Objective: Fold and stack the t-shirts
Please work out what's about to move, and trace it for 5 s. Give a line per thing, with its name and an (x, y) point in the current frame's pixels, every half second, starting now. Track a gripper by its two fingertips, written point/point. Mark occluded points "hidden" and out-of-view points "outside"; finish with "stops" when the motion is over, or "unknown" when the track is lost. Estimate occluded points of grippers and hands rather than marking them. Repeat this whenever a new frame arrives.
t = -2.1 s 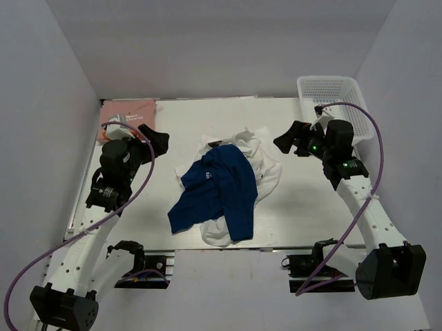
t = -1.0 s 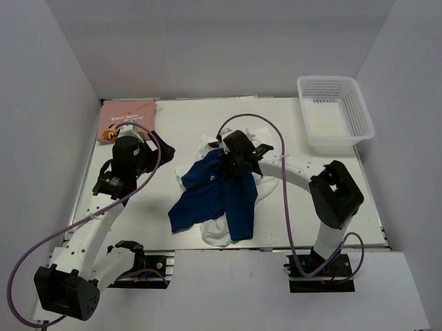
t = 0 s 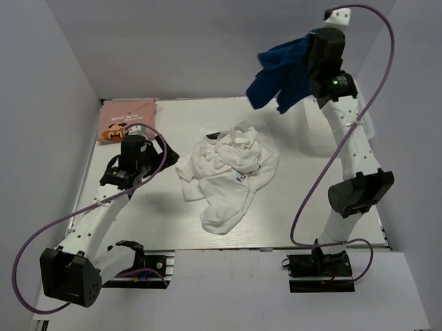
navy blue t-shirt: (287, 72) (332, 109) (337, 115) stops
white t-shirt with colourful logo: (233, 176) (233, 176) (233, 176) (233, 169) (232, 158) (231, 138) (256, 100) (299, 82) (348, 75) (334, 95) (334, 111)
white t-shirt with robot arm print: (213, 162) (213, 162) (213, 162) (211, 159) (208, 155) (206, 148) (207, 147) stops
robot's left gripper: (159, 165)/(178, 155) (170, 169)/(188, 162) (171, 169)/(189, 162) (162, 171)/(181, 162) (162, 176)/(181, 167) (165, 173)/(183, 164) (165, 173)/(183, 164) (165, 168)/(183, 159) (166, 165)/(185, 156) stops
robot's right gripper: (315, 50)/(315, 50) (349, 89)/(361, 94) (298, 96)/(320, 98) (230, 190)/(247, 182) (229, 178)/(229, 178) (236, 86)/(236, 86) (280, 1)/(280, 1) outside outside (343, 84)/(343, 84) (337, 100)/(356, 108)

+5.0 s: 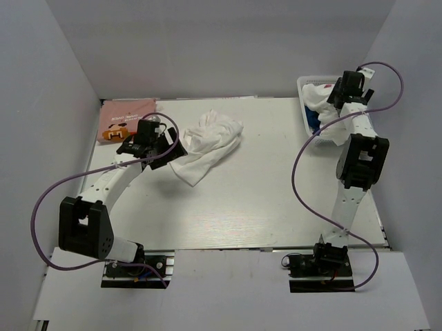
white t-shirt with robot arm print: (208, 144) (208, 144) (208, 144) (212, 141) (228, 129) (231, 136) (227, 160) (228, 145) (228, 145) (228, 145) (226, 140)
robot's left gripper: (167, 162)/(186, 153) (157, 165)/(176, 155) (170, 164)/(183, 155) (180, 148)/(180, 148) (152, 108)/(152, 108) (130, 91)/(130, 91) (149, 153)/(166, 142) (148, 173)/(166, 161) (142, 162)/(158, 148) (150, 153)/(158, 146) (153, 147)/(153, 147)
robot's right gripper: (337, 100)/(356, 108) (270, 82)/(292, 78) (220, 132)/(233, 123) (228, 130)/(228, 130) (273, 85)/(273, 85) (307, 73)/(307, 73) (252, 117)/(271, 113) (261, 151)/(282, 151) (260, 193)/(281, 194) (265, 204)/(271, 205) (283, 161)/(283, 161)

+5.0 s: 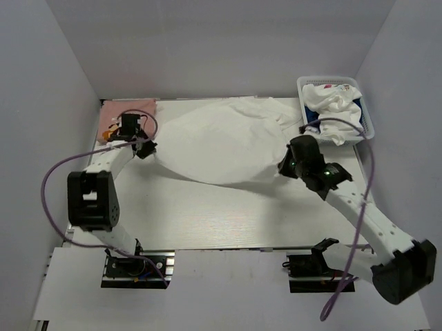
white t-shirt with robot arm print: (226, 140) (228, 138) (254, 132) (244, 159) (232, 180) (233, 183) (233, 182) (233, 181) (233, 175) stops
robot's left gripper: (154, 150)/(154, 150) (137, 100)/(137, 100) (85, 76)/(85, 76) (84, 77)/(84, 77) (146, 141)/(158, 130) (148, 139)/(163, 125) (163, 146)/(180, 136) (165, 142)/(181, 132) (168, 122)/(180, 109) (170, 107)/(182, 94) (174, 131)/(192, 123)
robot's right gripper: (280, 165)/(280, 165) (325, 112)/(325, 112) (425, 59)/(425, 59) (405, 20)/(405, 20) (284, 99)/(286, 99) (265, 125)/(285, 125) (264, 165)/(283, 169) (264, 171)/(282, 176) (263, 168)/(281, 172) (263, 169)/(282, 172) (267, 142)/(286, 147)

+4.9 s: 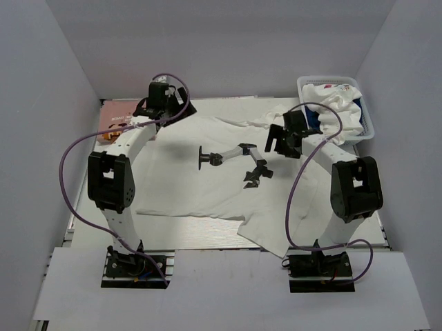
white t-shirt with robot arm print: (233, 172) (233, 172) (232, 172) (229, 169) (229, 169) (229, 169) (230, 161) (231, 154) stops
robot's left gripper: (176, 119)/(194, 111) (169, 165)/(187, 157) (167, 168)/(185, 160) (163, 175)/(181, 167) (158, 162)/(178, 153) (158, 153)/(177, 146) (161, 146)/(180, 140) (155, 155)/(175, 148) (144, 211)/(160, 198) (154, 203)/(154, 203) (155, 202)/(155, 202)
robot's right gripper: (267, 151)/(286, 155) (257, 130)/(275, 134) (248, 120)/(264, 125) (246, 81)/(260, 86) (266, 86)/(286, 92) (273, 156)/(292, 160) (269, 131)/(287, 134) (263, 133)/(283, 130) (261, 158)/(283, 157) (268, 187)/(290, 187) (277, 204)/(286, 205)

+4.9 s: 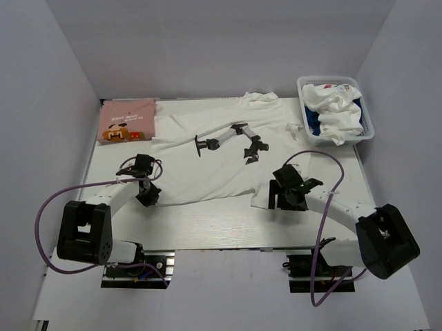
white t-shirt with robot arm print: (231, 154) (231, 158) (231, 156) (232, 148) (232, 142) (232, 141) (232, 141) (231, 141) (232, 141) (234, 151) (235, 171)
robot's left gripper: (154, 202)/(154, 202) (155, 208)/(155, 208) (156, 197)/(156, 197) (156, 167)/(156, 167) (149, 157)/(159, 147) (139, 160)/(154, 146) (136, 172)/(152, 157) (136, 171)/(153, 156) (151, 160)/(167, 146) (169, 165)/(184, 153) (157, 205)/(173, 190)
robot's right gripper: (273, 206)/(293, 208) (287, 213)/(287, 213) (289, 207)/(289, 207) (283, 168)/(283, 168) (272, 130)/(280, 132) (262, 149)/(280, 154) (252, 145)/(268, 150) (240, 121)/(255, 126) (255, 131)/(272, 134) (273, 151)/(290, 158) (277, 188)/(295, 197)

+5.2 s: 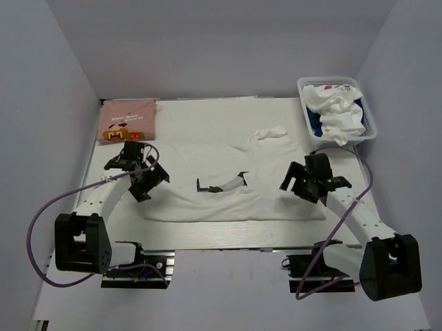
white t-shirt with robot arm print: (235, 179) (235, 179) (235, 179) (235, 179) (235, 179) (235, 180) (235, 183) (234, 190) stops
robot's left gripper: (151, 196)/(168, 182) (145, 147)/(161, 134) (151, 150)/(159, 144) (156, 146)/(156, 146) (156, 147)/(156, 147) (155, 150)/(155, 150) (155, 147)/(155, 147) (156, 156)/(156, 156) (133, 181)/(151, 169) (148, 168)/(166, 155) (154, 186)/(172, 174)
robot's right gripper: (281, 187)/(300, 195) (273, 129)/(293, 136) (270, 120)/(289, 124) (264, 131)/(283, 131) (265, 130)/(267, 130) (268, 129)/(268, 129) (278, 147)/(278, 147) (283, 164)/(283, 164) (275, 185)/(292, 181) (277, 181)/(299, 183) (286, 188)/(303, 194)

